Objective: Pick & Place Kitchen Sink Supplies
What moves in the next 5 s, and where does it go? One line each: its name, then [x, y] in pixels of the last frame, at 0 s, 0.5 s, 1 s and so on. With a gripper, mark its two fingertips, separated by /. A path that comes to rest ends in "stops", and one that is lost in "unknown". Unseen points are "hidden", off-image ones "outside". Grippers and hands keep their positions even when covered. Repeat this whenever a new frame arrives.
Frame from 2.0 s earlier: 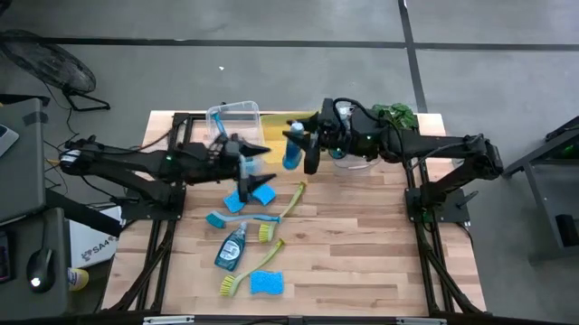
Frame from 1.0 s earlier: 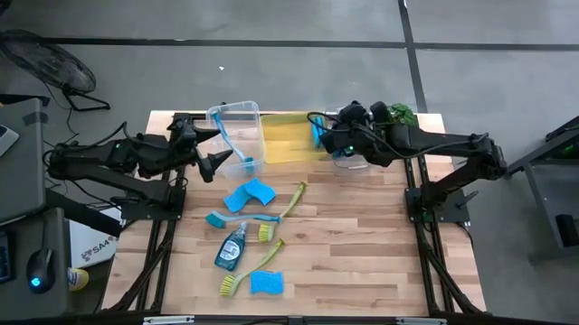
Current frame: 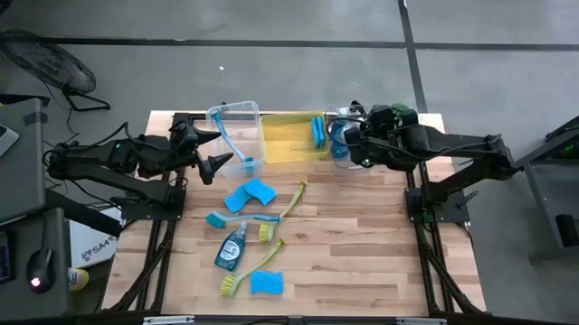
blue dish soap bottle: [342, 138] [315, 146] [297, 141] [289, 170] [283, 203] [285, 225] [302, 206] [340, 167] [357, 149] [359, 144] [360, 144]
robot's left gripper: [221, 134]/[233, 153] [222, 135]/[233, 154] [225, 140]/[234, 159] [226, 141]/[234, 161] [226, 144]/[233, 164] [227, 145]/[233, 167] [224, 145]/[230, 166] [222, 142]/[229, 163] [219, 135]/[229, 154] stops
robot's right gripper: [366, 114]/[375, 111] [319, 132]/[327, 127] [291, 122]/[298, 115] [282, 140]/[284, 131] [269, 191]/[270, 183] [268, 209]/[271, 201] [291, 188]/[294, 181] [342, 149]/[347, 144] [357, 132]/[365, 129] [360, 129]/[367, 126] [362, 129]/[369, 128]

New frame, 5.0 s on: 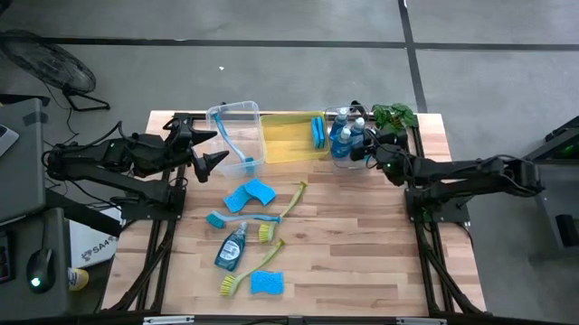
robot's right gripper: [362, 129]/[369, 128] [360, 128]/[367, 127] [355, 127]/[362, 125] [353, 128]/[361, 125] [350, 131]/[361, 128] [355, 129]/[366, 125] [361, 115]/[374, 108] [366, 101]/[378, 92] [343, 129]/[349, 115] [306, 173]/[307, 157] [293, 188]/[292, 172]

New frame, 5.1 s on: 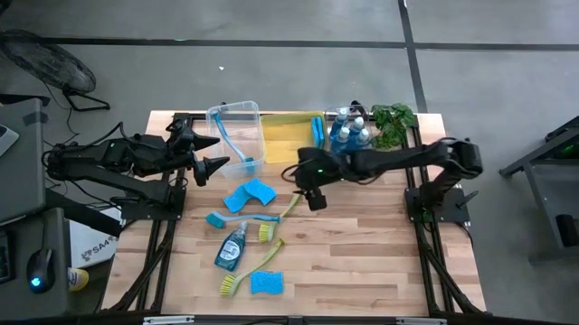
green dish brush: [281, 214] [281, 214] [281, 214] [283, 216] [282, 208] [283, 207] [275, 190] [267, 160] [266, 145] stops
blue dish brush: [241, 219] [241, 219] [241, 219] [242, 219] [240, 207] stops
robot's left gripper: [220, 140]/[229, 157] [220, 141]/[229, 158] [220, 141]/[229, 158] [220, 141]/[229, 158] [220, 142]/[229, 159] [220, 143]/[229, 159] [220, 143]/[229, 160] [224, 145]/[233, 162] [246, 141]/[255, 159] [265, 139]/[274, 158] [268, 139]/[273, 153]
robot's right gripper: [293, 191]/[290, 176] [295, 204]/[288, 191] [298, 208]/[291, 196] [298, 208]/[292, 197] [301, 203]/[299, 198] [304, 202]/[302, 198] [300, 187]/[299, 183] [286, 176]/[287, 172] [277, 166]/[278, 161] stops

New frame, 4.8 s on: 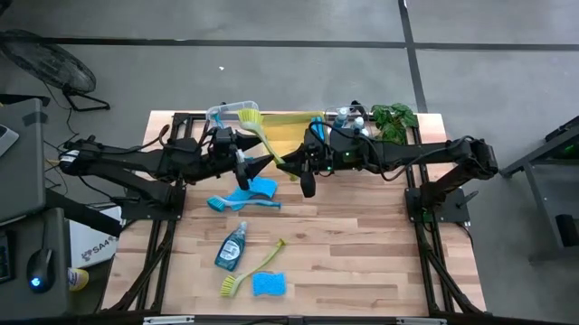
green dish brush: [266, 143] [266, 143] [267, 144] [266, 144] [261, 139] [251, 132] [233, 126] [229, 129] [223, 131] [219, 120] [226, 113]
robot's left gripper: [267, 138]/[274, 155] [268, 140]/[272, 149] [270, 143]/[270, 145] [269, 142]/[270, 144] [267, 140]/[268, 142] [251, 130]/[253, 132] [234, 124]/[235, 126] [229, 128]/[230, 130] [223, 129]/[225, 131] [219, 118]/[220, 120] [228, 107]/[230, 108]
robot's right gripper: [277, 165]/[278, 161] [277, 166]/[278, 161] [277, 166]/[278, 161] [277, 166]/[278, 160] [276, 168]/[278, 154] [287, 154]/[289, 139] [295, 145]/[298, 131] stops

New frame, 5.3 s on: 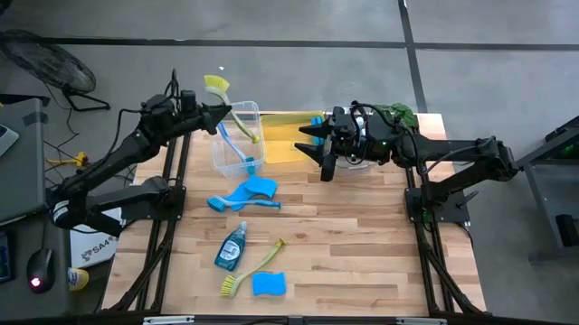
green dish brush: [230, 108] [222, 114] [222, 121] [225, 126] [228, 131] [230, 135] [232, 139] stops
robot's left gripper: [230, 106]/[231, 106] [219, 113]/[220, 112] [220, 120]/[221, 119] [224, 126]/[226, 125] [227, 129]/[228, 128] [226, 131]/[227, 130] [223, 134]/[229, 130] [223, 125]/[228, 122] [226, 131]/[227, 133] [228, 154]/[225, 159] [233, 187]/[232, 194]

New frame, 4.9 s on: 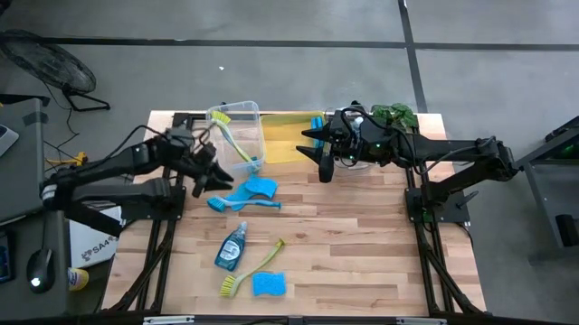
blue dish brush: [242, 203] [242, 203] [242, 203] [242, 203] [241, 203] [240, 203] [239, 204] [255, 195] [264, 162] [258, 138] [275, 137]
robot's left gripper: [233, 181]/[232, 188] [230, 201]/[229, 210] [230, 200]/[230, 211] [230, 197]/[230, 207] [230, 199]/[230, 207] [227, 206]/[227, 209] [226, 205]/[226, 208] [239, 197]/[239, 201] [245, 164]/[246, 168] [242, 146]/[243, 150] [262, 142]/[263, 147]
robot's right gripper: [296, 147]/[301, 134] [296, 148]/[301, 134] [297, 148]/[302, 135] [297, 149]/[302, 135] [297, 149]/[302, 136] [297, 150]/[302, 136] [297, 149]/[302, 136] [298, 150]/[303, 137] [304, 144]/[311, 131] [305, 153]/[309, 139] [287, 149]/[289, 133]

